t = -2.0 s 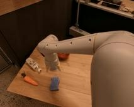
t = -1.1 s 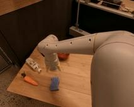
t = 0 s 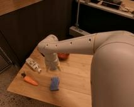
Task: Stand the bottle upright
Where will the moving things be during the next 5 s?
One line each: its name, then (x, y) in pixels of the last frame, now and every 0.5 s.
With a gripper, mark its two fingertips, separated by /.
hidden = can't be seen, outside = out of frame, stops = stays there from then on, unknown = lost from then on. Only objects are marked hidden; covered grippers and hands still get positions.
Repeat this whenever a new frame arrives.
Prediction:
robot's right gripper: (47, 70)/(60, 69) (47, 70)/(60, 69) (47, 70)/(60, 69) (47, 70)/(60, 69) (41, 72)/(54, 68) (32, 73)/(45, 67) (27, 71)/(39, 64) (30, 69)/(41, 63) (32, 68)/(43, 62) (34, 70)/(44, 63) (34, 72)/(44, 65)

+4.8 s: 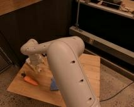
white plastic bottle: (33, 65) (33, 65) (33, 65) (33, 65) (33, 65) (33, 65) (35, 65) (35, 64) (35, 63) (34, 62) (33, 61)
robot's right gripper: (35, 71)/(44, 64) (34, 73)/(44, 66) (34, 74)/(43, 67) (34, 74)/(43, 67) (35, 73)/(43, 67) (35, 73)/(43, 67) (36, 72)/(42, 68) (37, 71)/(42, 68) (37, 70)/(42, 66) (35, 69)/(41, 65) (34, 68)/(39, 64)

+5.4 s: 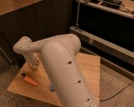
white plastic bottle: (32, 61) (30, 59) (28, 58) hidden hidden hidden hidden hidden hidden hidden hidden
robot's right gripper: (33, 67)/(39, 63) (30, 65)/(36, 61) (28, 63)/(34, 59) (25, 61)/(31, 57) (22, 60)/(27, 55) (19, 59)/(25, 54) (20, 59)/(25, 54) (20, 58)/(26, 53) (21, 57)/(27, 52) (22, 57)/(28, 53) (21, 58)/(30, 52)

